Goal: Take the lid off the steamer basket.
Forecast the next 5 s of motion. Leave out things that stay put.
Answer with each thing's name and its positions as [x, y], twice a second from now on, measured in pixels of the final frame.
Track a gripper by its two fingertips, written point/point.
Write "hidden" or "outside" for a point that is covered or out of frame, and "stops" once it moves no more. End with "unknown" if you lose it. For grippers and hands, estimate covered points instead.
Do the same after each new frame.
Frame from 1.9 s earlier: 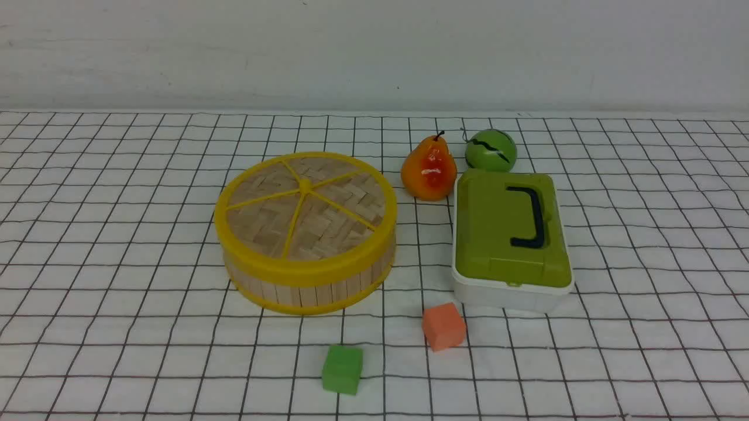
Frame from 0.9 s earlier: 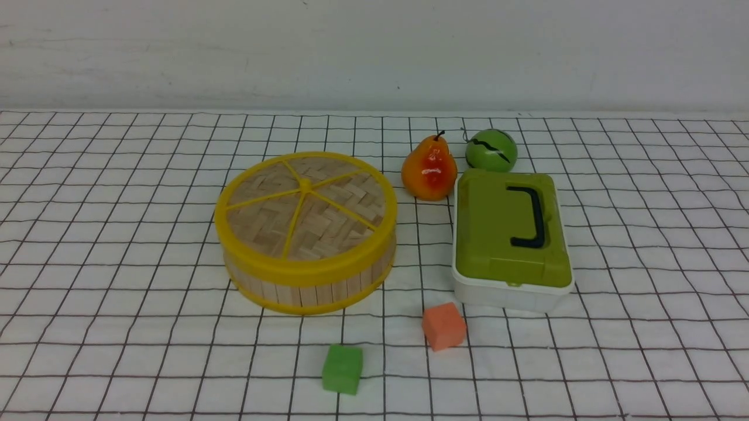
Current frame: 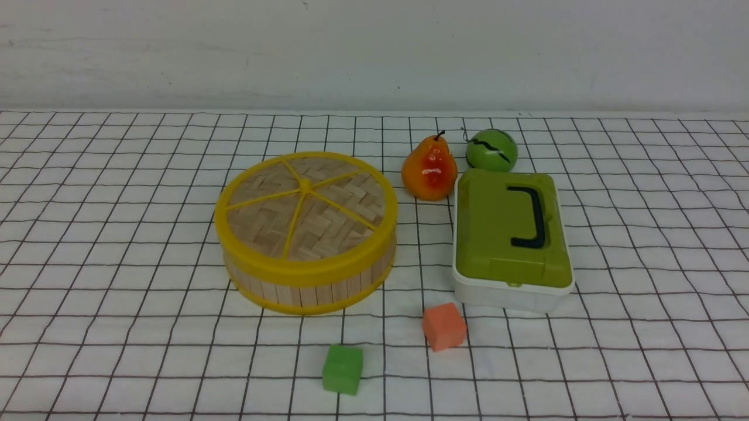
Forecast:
yellow-rimmed woven steamer lid: [305, 216] [305, 216] [305, 216] [305, 216] [305, 216] [305, 216] [305, 216] [305, 216] [157, 70] [111, 226] [117, 242]
robot's left gripper: outside outside outside [35, 290]/[35, 290] [274, 184]/[274, 184] [291, 156]/[325, 158] [302, 180]/[324, 183] [303, 177]/[312, 178] [131, 28]/[144, 29] [97, 193]/[107, 190] [83, 163]/[114, 153]

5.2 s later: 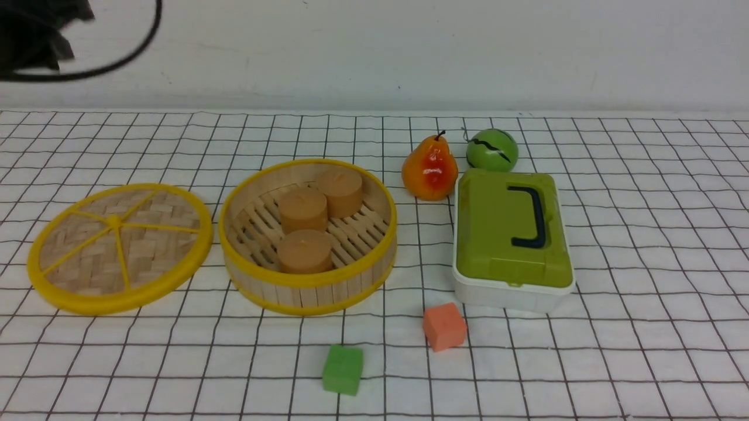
robot's left gripper: [54, 55]/[68, 51] outside [82, 341]/[82, 341] [18, 259]/[18, 259] outside outside stops

